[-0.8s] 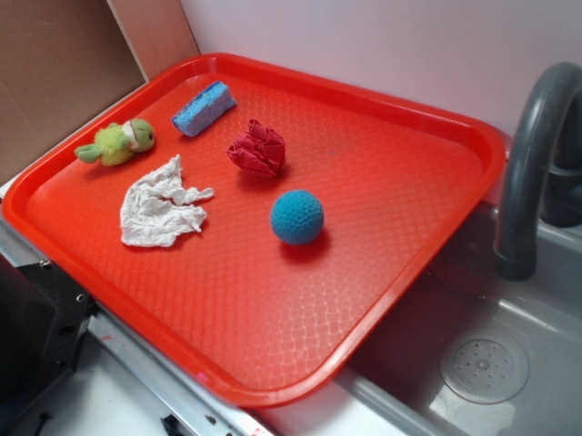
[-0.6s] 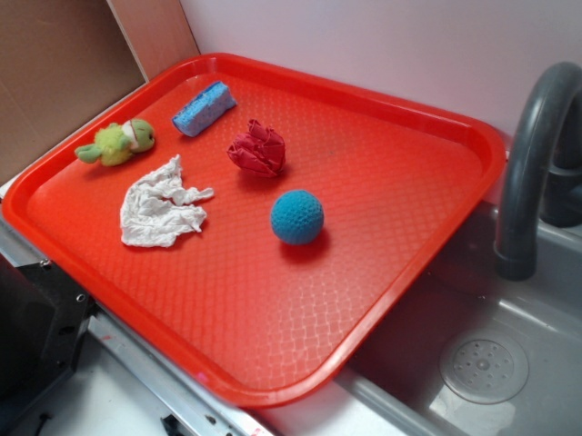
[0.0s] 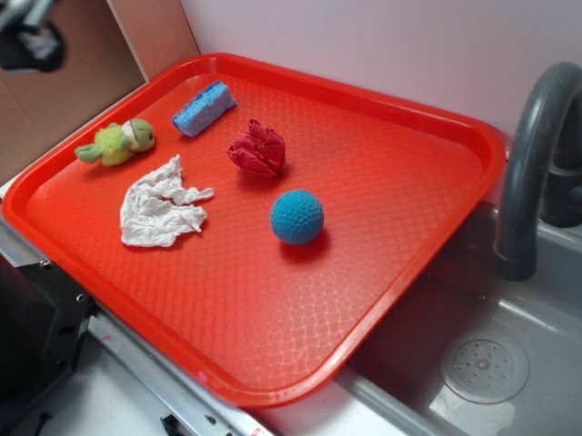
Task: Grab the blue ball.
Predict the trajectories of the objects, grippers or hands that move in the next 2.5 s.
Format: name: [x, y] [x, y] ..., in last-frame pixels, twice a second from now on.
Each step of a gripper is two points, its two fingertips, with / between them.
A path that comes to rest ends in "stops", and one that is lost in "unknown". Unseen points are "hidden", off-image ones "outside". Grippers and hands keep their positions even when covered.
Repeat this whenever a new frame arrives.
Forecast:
blue dimpled ball: [296, 217] [297, 217] [301, 219] [306, 220] [231, 142] [137, 44]
robot's right gripper: outside/[47, 56] [150, 122]/[227, 102] [257, 199]/[334, 193] [289, 228]/[348, 230] [258, 199]/[299, 203] [150, 56]/[182, 54]

